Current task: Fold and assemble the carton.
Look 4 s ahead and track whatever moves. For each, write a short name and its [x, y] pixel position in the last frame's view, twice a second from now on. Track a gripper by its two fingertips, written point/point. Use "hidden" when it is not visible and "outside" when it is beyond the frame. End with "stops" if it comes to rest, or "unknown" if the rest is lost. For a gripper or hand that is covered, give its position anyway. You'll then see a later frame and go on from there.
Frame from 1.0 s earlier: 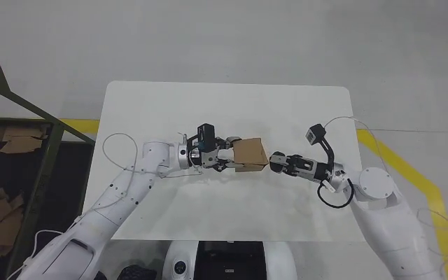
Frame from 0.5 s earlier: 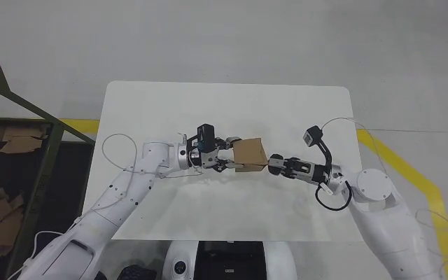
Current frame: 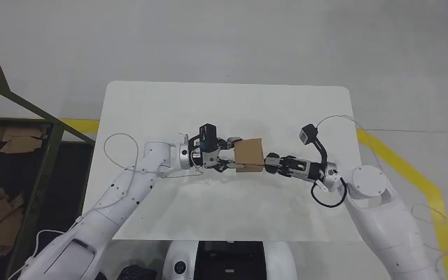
small brown cardboard carton: [249, 155] [241, 159] [237, 161] stops
robot's left gripper: [243, 141]/[245, 166] [235, 145]/[238, 168] [227, 142]/[231, 179] [211, 126]/[220, 166] [184, 108]/[202, 139] [155, 98]/[176, 121] [131, 94]/[155, 112] [122, 94]/[146, 111] [122, 94]/[146, 111]
robot's right gripper: [263, 160]/[263, 160] [273, 155]/[273, 156] [268, 156]/[268, 156] [278, 139]/[278, 139] [305, 106]/[305, 106] [329, 86]/[331, 87] [327, 89]/[348, 89] [326, 91]/[352, 89] [326, 91]/[352, 89]

